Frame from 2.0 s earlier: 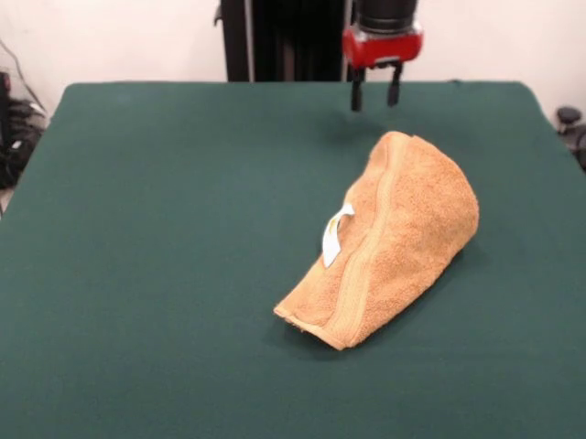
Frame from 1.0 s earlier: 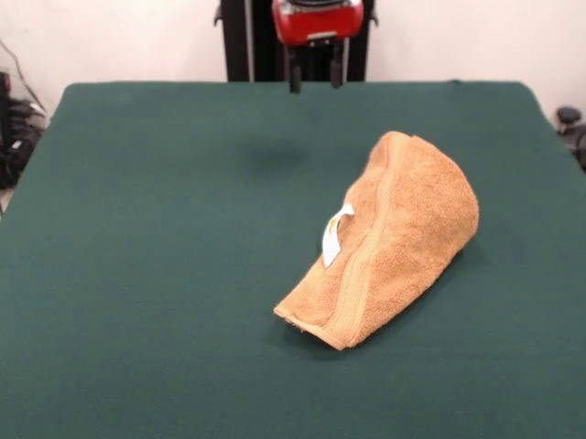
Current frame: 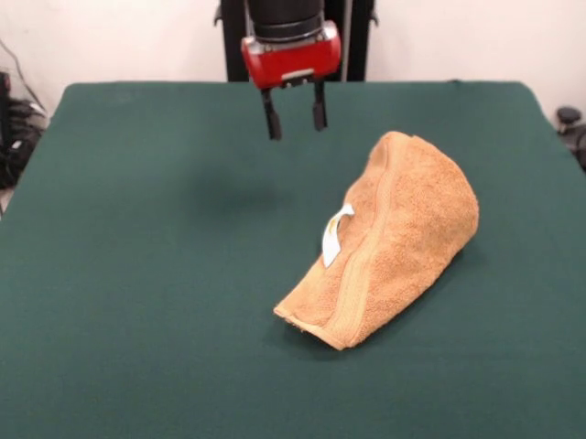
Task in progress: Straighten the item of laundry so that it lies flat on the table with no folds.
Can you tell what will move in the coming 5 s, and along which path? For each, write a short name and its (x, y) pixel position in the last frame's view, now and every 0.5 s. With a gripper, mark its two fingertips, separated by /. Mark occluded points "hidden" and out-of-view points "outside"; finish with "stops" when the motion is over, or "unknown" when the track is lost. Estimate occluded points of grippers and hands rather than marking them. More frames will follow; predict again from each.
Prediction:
robot gripper: (276, 139)/(321, 129) (260, 162)/(307, 152) (261, 184)/(310, 173) (262, 195)/(309, 182) (261, 204)/(306, 190) (265, 209)/(310, 194) (271, 212)/(316, 197) (273, 214)/(318, 199) (273, 219)/(319, 204) (272, 224)/(318, 209) (273, 227)/(319, 211)

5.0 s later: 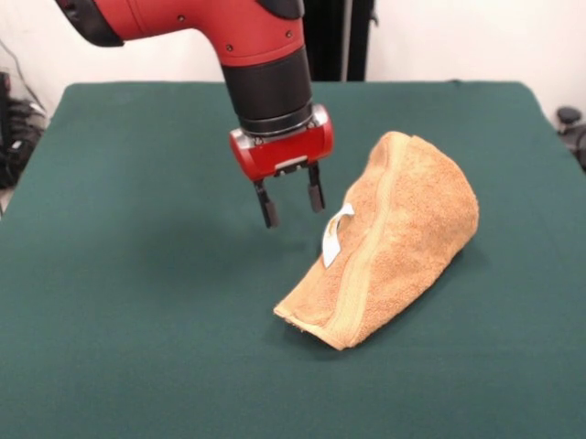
orange towel: (389, 238) (389, 238) (389, 238) (389, 238) (389, 238) (389, 238) (387, 239) (369, 240) stops
robot gripper: (273, 227)/(319, 211) (277, 230)/(321, 214) (276, 230)/(321, 215) (282, 236)/(328, 220) (308, 250)/(352, 232) (312, 256)/(356, 238) (287, 260)/(331, 242) (259, 259)/(308, 244) (246, 263)/(296, 249) (242, 268)/(293, 254) (251, 283)/(298, 266)

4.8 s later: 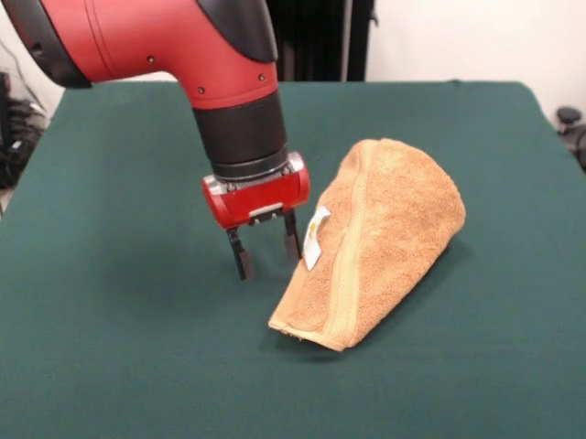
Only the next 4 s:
robot gripper: (248, 278)/(296, 262) (255, 293)/(301, 275) (247, 301)/(295, 284) (238, 308)/(288, 291) (250, 317)/(300, 299) (266, 325)/(313, 305) (268, 329)/(315, 307) (270, 334)/(317, 311) (292, 327)/(311, 322)

